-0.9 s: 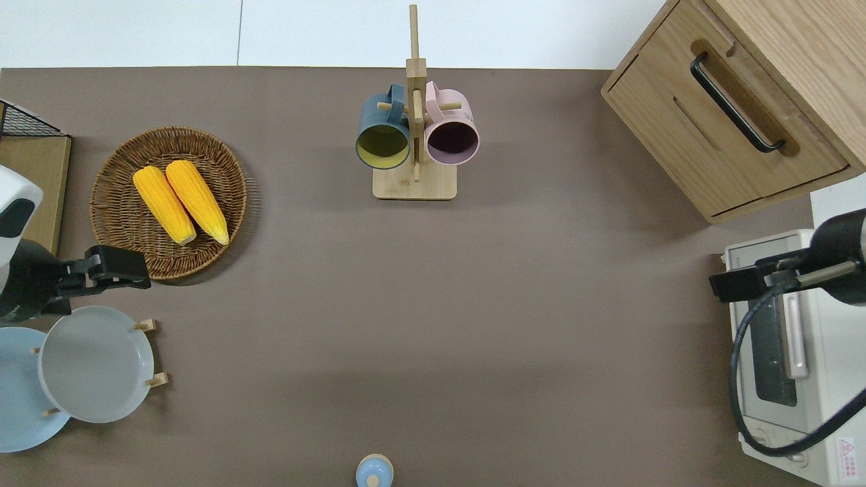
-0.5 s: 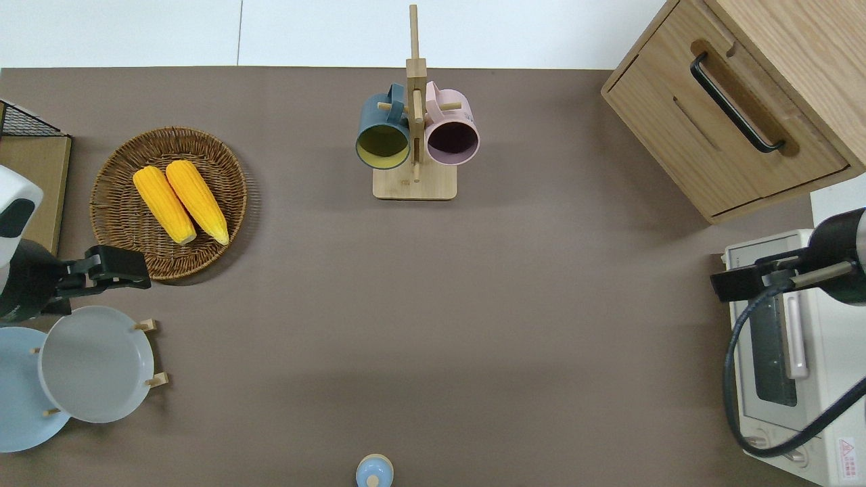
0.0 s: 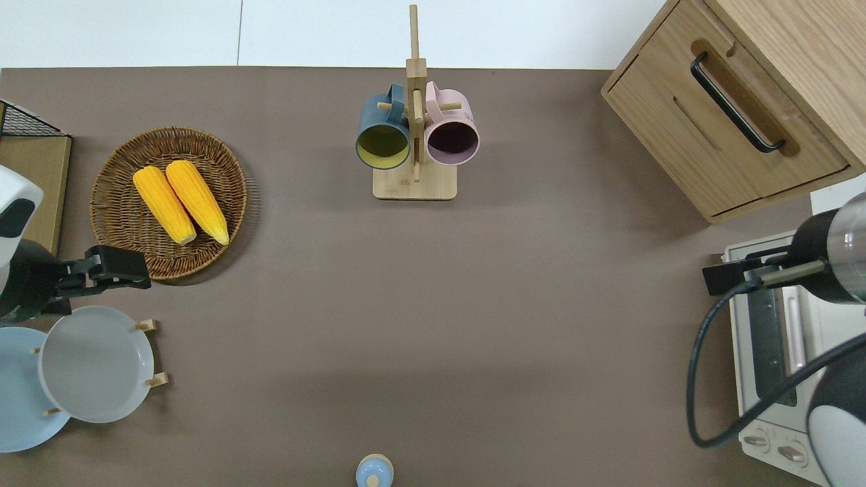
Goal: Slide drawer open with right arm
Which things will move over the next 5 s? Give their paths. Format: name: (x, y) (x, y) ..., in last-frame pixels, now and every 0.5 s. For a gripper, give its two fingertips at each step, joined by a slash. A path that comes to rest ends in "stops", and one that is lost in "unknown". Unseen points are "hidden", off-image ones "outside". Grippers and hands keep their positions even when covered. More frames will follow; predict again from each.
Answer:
wooden drawer with black handle: (816, 43) (816, 43) (816, 43) (816, 43) (816, 43) (816, 43) (816, 43) (816, 43) (816, 43) (814, 44) (800, 55)
right gripper: (704, 269)/(709, 292) (647, 260)/(652, 281) (683, 212)/(690, 232) (725, 162)/(735, 181) (718, 142)/(727, 157) (708, 124)/(715, 136) (705, 108)/(710, 117) (719, 96)/(724, 105) (733, 84)/(738, 93) (736, 82)/(741, 91) (718, 98)/(723, 106)

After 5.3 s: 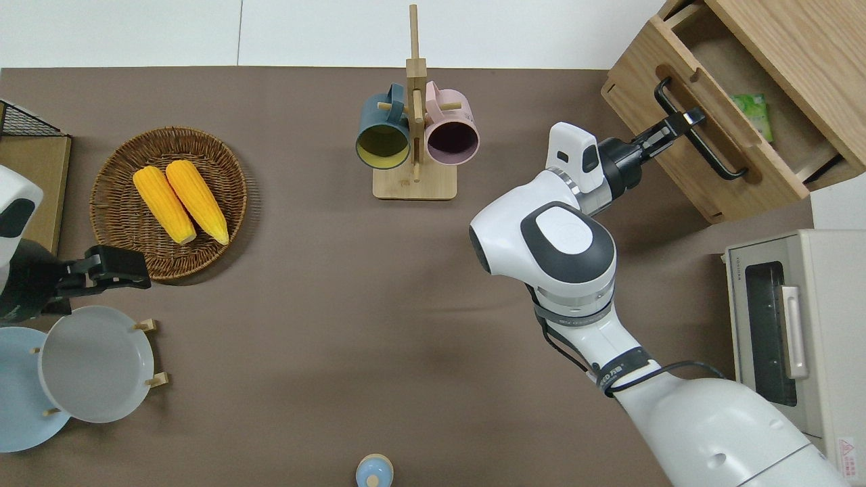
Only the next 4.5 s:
wooden drawer with black handle: (781, 69) (739, 102) (706, 130) (684, 149) (681, 150) stops
small green packet: (750, 118) (710, 149) (678, 177) (657, 195) (654, 196) stops
right gripper: (697, 112)/(702, 120) (654, 147)/(658, 155) (619, 178)/(623, 187) (597, 199)/(602, 208) (598, 207)/(604, 216) (593, 218)/(598, 229) (572, 246)/(578, 259) (583, 268)/(589, 288) (603, 282)/(608, 304) (666, 265)/(668, 288)

